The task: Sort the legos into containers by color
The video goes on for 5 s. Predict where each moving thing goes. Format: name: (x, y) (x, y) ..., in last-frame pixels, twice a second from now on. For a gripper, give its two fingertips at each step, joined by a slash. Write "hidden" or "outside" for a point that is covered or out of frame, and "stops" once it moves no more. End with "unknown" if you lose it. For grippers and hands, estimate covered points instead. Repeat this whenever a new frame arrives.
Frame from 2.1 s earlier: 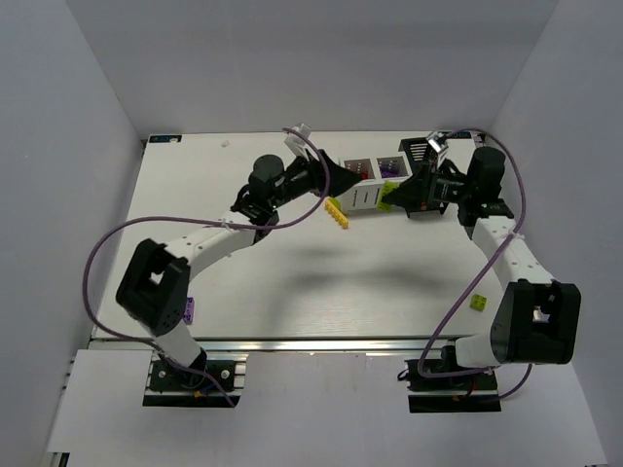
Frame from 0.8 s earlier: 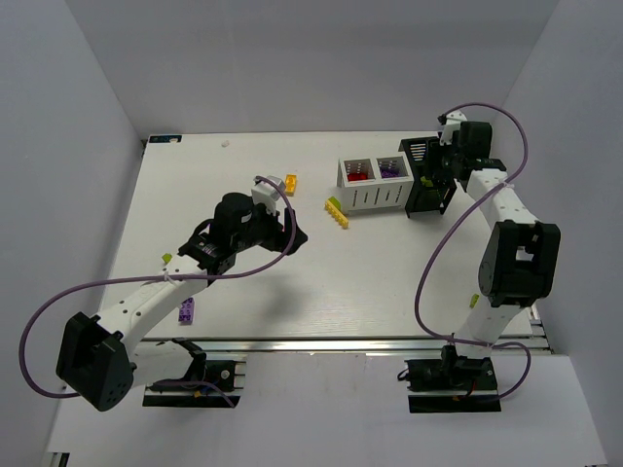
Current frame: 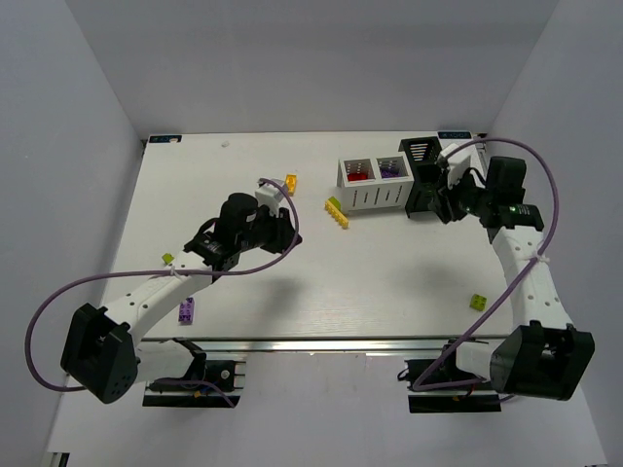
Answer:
square lime green brick: (478, 303) (478, 303) (478, 303) hidden hidden (431, 178) hidden hidden hidden hidden hidden
robot's left gripper: (293, 235)/(302, 239) (289, 235)/(308, 242) (291, 246)/(309, 253) (289, 250)/(307, 258) (289, 250)/(307, 257) (286, 249)/(306, 254) (286, 248)/(307, 254) (310, 234)/(314, 234) (324, 233)/(343, 226) (331, 230)/(351, 222) (336, 227)/(355, 219)
robot's right gripper: (429, 205)/(442, 195) (464, 272)/(490, 254) (474, 298)/(492, 277) (470, 315)/(482, 299) (468, 283)/(474, 275) (437, 185)/(446, 182) (423, 163)/(435, 164) (427, 170)/(427, 170) (418, 196)/(436, 186) (428, 197)/(445, 189) (431, 198)/(448, 190)

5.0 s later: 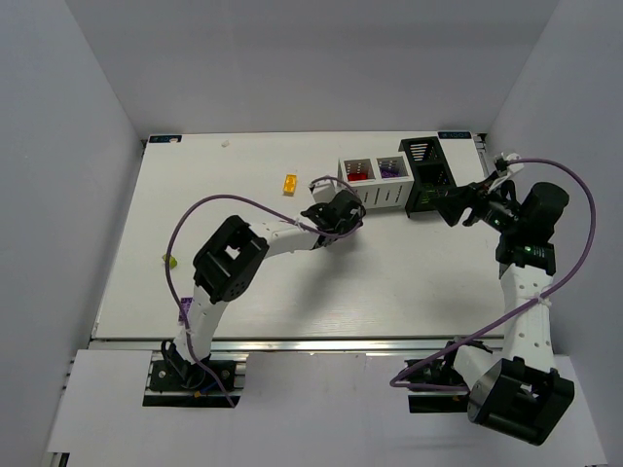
small lime green brick: hidden hidden hidden hidden (333, 207) (327, 218) (328, 224) (335, 224) stops
long yellow brick: hidden hidden hidden hidden (323, 213) (317, 223) (319, 227) (327, 226) stops
robot's left gripper: (335, 228)/(355, 219) (332, 226)/(348, 219) (329, 226)/(339, 221) (325, 225)/(329, 224) (312, 226)/(317, 226) (297, 246)/(301, 248) (305, 238)/(309, 240) (314, 237)/(319, 240) stops
robot's right gripper: (431, 198)/(448, 189) (433, 201)/(448, 193) (435, 201)/(450, 193) (436, 202)/(450, 195) (416, 220)/(426, 207) (373, 234)/(376, 226) (347, 231)/(354, 235) (337, 227)/(346, 232) (337, 226)/(342, 229) stops

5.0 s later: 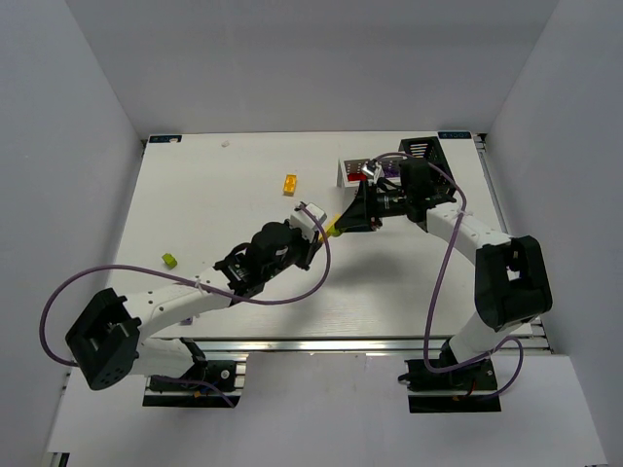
small lime green brick: (337, 229) (337, 227) (347, 231) (390, 195) hidden hidden (430, 183) hidden hidden hidden hidden
long yellow brick: (328, 230) (329, 229) (320, 216) (322, 218) (318, 216) (320, 219) (324, 223) (342, 245) stops
robot's left gripper: (317, 239)/(321, 242) (317, 238)/(321, 241) (308, 227)/(312, 230) (310, 226)/(314, 230) (307, 227)/(311, 230) (309, 229)/(313, 233) (310, 230)/(314, 234) (329, 251)/(332, 256) (335, 266)/(337, 271) (328, 253)/(330, 257) (328, 250)/(331, 255)
robot's right gripper: (334, 225)/(339, 229) (335, 224)/(338, 227) (346, 230)/(348, 230) (384, 201)/(392, 196) (424, 169)/(436, 168) (430, 165)/(441, 164) (425, 172)/(442, 171) (396, 212)/(404, 191) (368, 243)/(362, 213) (356, 261)/(349, 238) (349, 243)/(348, 238)

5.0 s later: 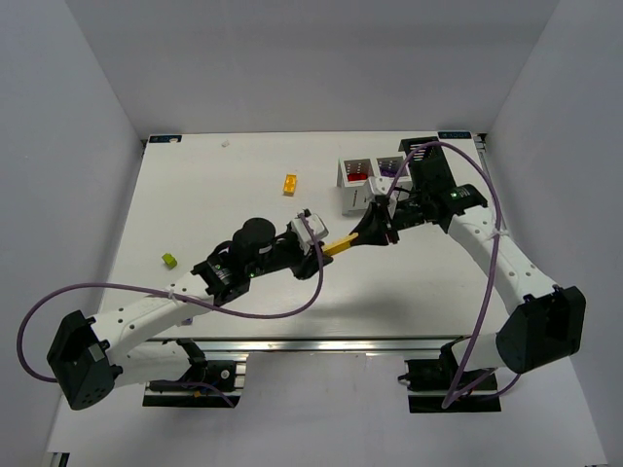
long yellow brick: (341, 244) (395, 178) (421, 146) (423, 141) hidden hidden hidden hidden hidden hidden hidden
robot's left gripper: (324, 243)/(333, 259) (295, 219)/(322, 241) (288, 218)/(317, 238) (288, 219)/(316, 239) (288, 223)/(317, 241) (274, 193)/(298, 195) (281, 182)/(307, 185) (284, 183)/(299, 185) (278, 182)/(298, 185) (284, 187)/(293, 188) (286, 200)/(296, 202)
robot's right gripper: (349, 241)/(348, 237) (397, 178)/(401, 176) (432, 147)/(436, 146) (429, 144)/(433, 143) (423, 144)/(437, 141) (399, 195)/(419, 177) (405, 212)/(419, 194) (412, 212)/(425, 196) (418, 213)/(429, 198) (420, 214)/(431, 199) (419, 206)/(426, 199)

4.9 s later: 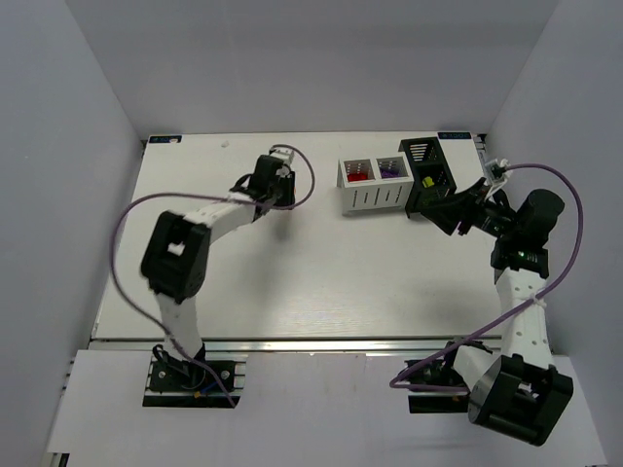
short orange-yellow brick: hidden (308, 221) (320, 231) (327, 233) (333, 232) (342, 216) (399, 152) hidden hidden (420, 155) (420, 155)
robot's left gripper: (284, 199)/(294, 200) (304, 224)/(311, 231) (316, 233)/(323, 241) (323, 235)/(330, 244) (326, 233)/(333, 242) (314, 218)/(334, 238) (259, 206)/(290, 223) (236, 216)/(269, 230) (235, 216)/(268, 230) (238, 218)/(271, 232) (252, 233)/(283, 244)
robot's right gripper: (421, 208)/(428, 201) (370, 217)/(376, 213) (334, 220)/(344, 221) (325, 230)/(335, 231) (330, 232)/(330, 232) (339, 216)/(341, 217) (404, 147)/(408, 147) (430, 142)/(435, 141) (429, 137)/(435, 136) (415, 141)/(440, 138) (386, 223)/(396, 200)

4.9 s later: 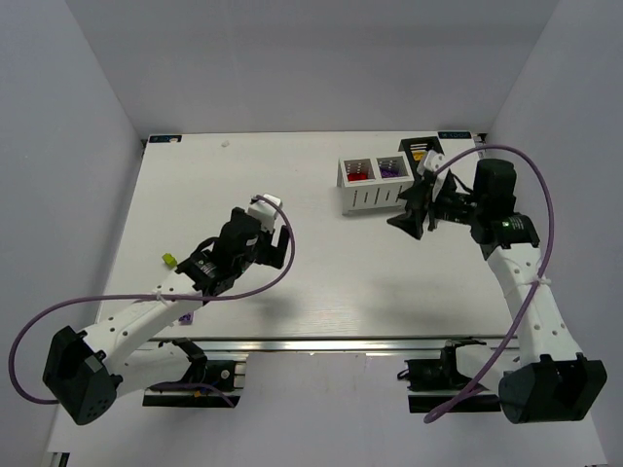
small lime green brick: (169, 260) (169, 260) (169, 260) (169, 260) (169, 260) (175, 260) (259, 210) (375, 167) (423, 160) (410, 191) (376, 234)
robot's left gripper: (254, 233)/(284, 245) (235, 232)/(268, 236) (190, 238)/(217, 227) (151, 261)/(179, 244) (159, 271)/(183, 257) (172, 264)/(180, 259) (258, 211)/(265, 209) (387, 170)/(392, 173) (422, 166)/(428, 170) (406, 196)/(411, 202) (372, 235)/(372, 246)
robot's right gripper: (387, 219)/(397, 196) (394, 223)/(394, 223) (389, 226)/(395, 218) (391, 230)/(403, 216) (389, 233)/(401, 220) (389, 233)/(401, 219) (419, 212)/(419, 212) (460, 201)/(460, 201) (468, 202)/(468, 202) (430, 208)/(452, 208) (398, 252)/(401, 222)

